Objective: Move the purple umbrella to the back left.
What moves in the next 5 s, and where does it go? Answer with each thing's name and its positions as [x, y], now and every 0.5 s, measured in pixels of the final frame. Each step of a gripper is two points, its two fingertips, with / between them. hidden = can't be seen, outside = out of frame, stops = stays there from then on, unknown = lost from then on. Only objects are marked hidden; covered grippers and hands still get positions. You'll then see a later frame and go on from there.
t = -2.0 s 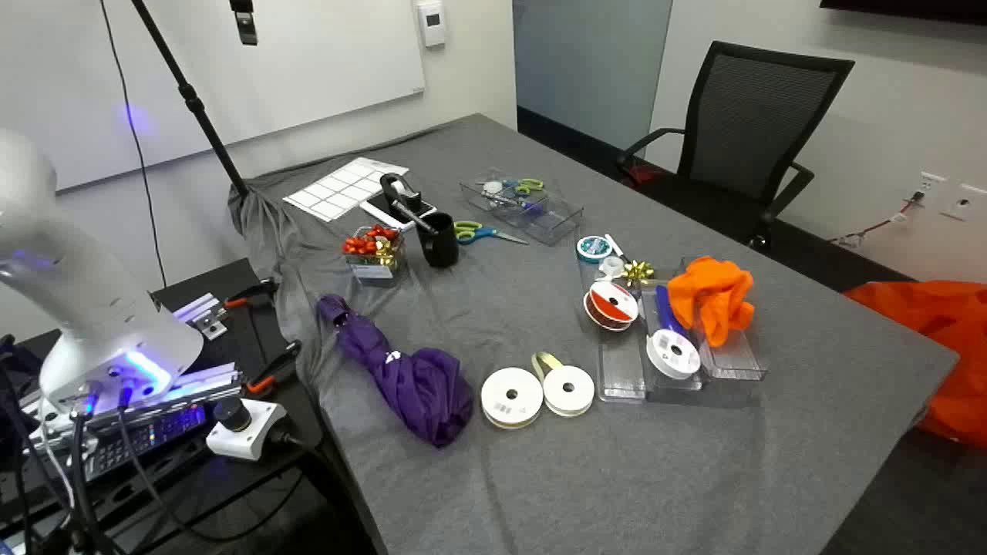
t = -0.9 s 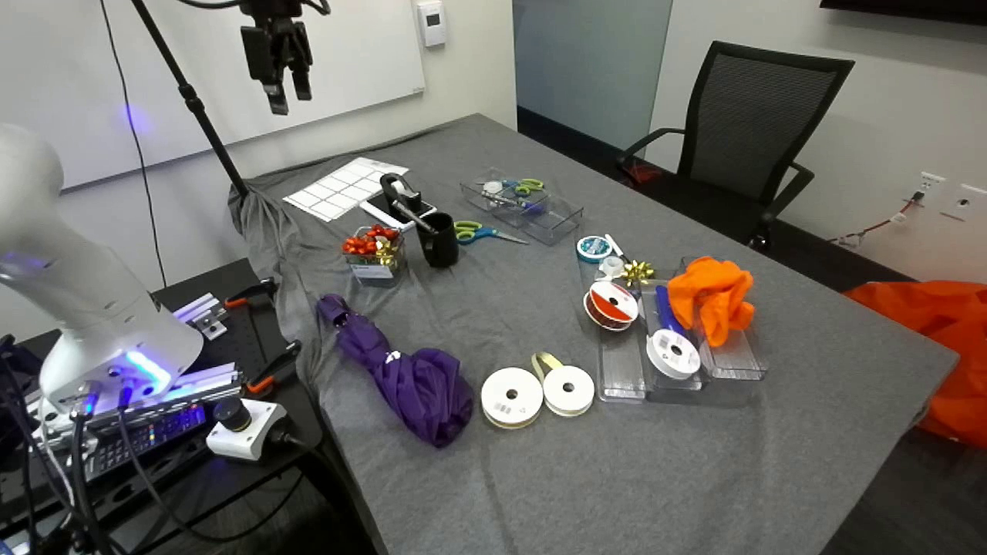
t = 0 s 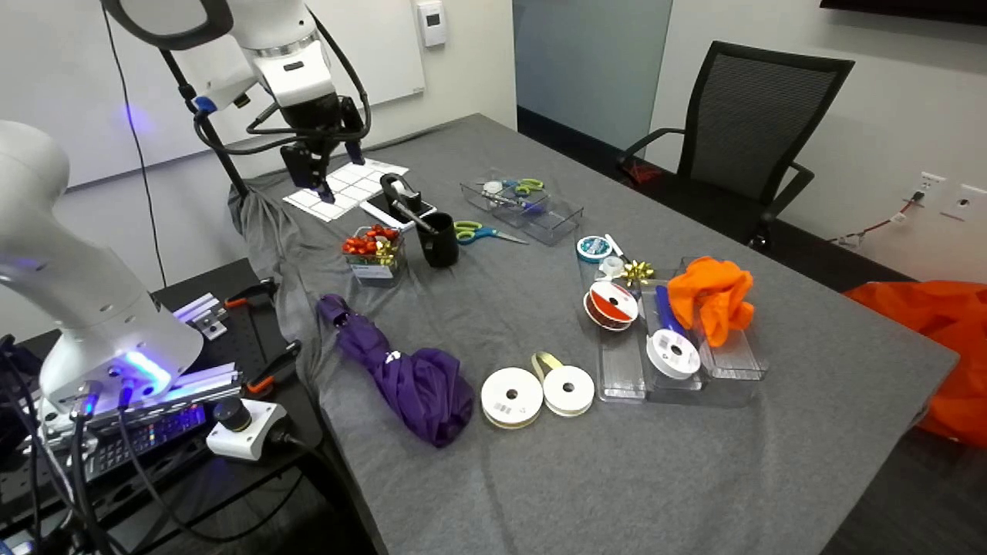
purple umbrella: [402, 375] [402, 375] [402, 375] [402, 375] [403, 374] [404, 373] [406, 372] [407, 356] [409, 340] [413, 307] [420, 239]
gripper: [330, 199]/[357, 165] [330, 197]/[357, 163] [335, 230]/[365, 195] [342, 295]/[380, 263] [361, 343]/[399, 312] [370, 368]/[406, 337] [384, 381]/[405, 361] [393, 377]/[405, 366] [390, 357]/[401, 347] [392, 335]/[403, 325] [407, 268]/[416, 258]

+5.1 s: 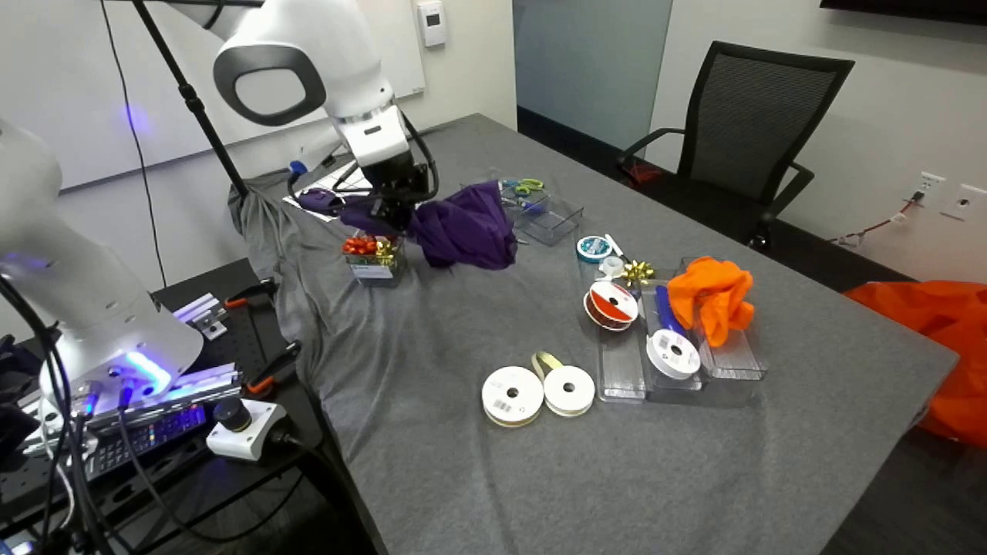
purple umbrella: [423, 220] [433, 166] [431, 162] [429, 120] [463, 113] [484, 112] [488, 111] [480, 114] [469, 119] [462, 122] [464, 125]
gripper: [413, 243]/[421, 232] [427, 193]/[432, 184] [425, 192]/[430, 183] [421, 141]/[427, 135] [460, 137]/[463, 134] [490, 130]/[489, 129] [497, 125]/[494, 124] [481, 137]/[477, 135] [470, 137]/[467, 132] stops

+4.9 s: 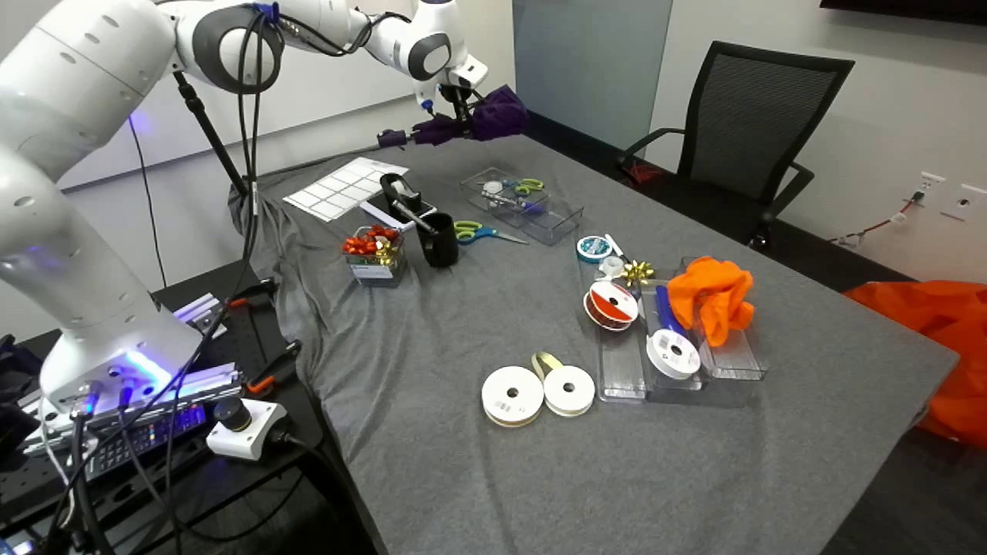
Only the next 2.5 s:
purple umbrella: [464, 122] [463, 135] [466, 144] [469, 148] [475, 162] [475, 162]
gripper: [467, 138]/[465, 132] [465, 151]/[464, 145] [467, 159]/[466, 153] [469, 162]/[467, 154] [473, 160]/[468, 142] [478, 150]/[472, 135]

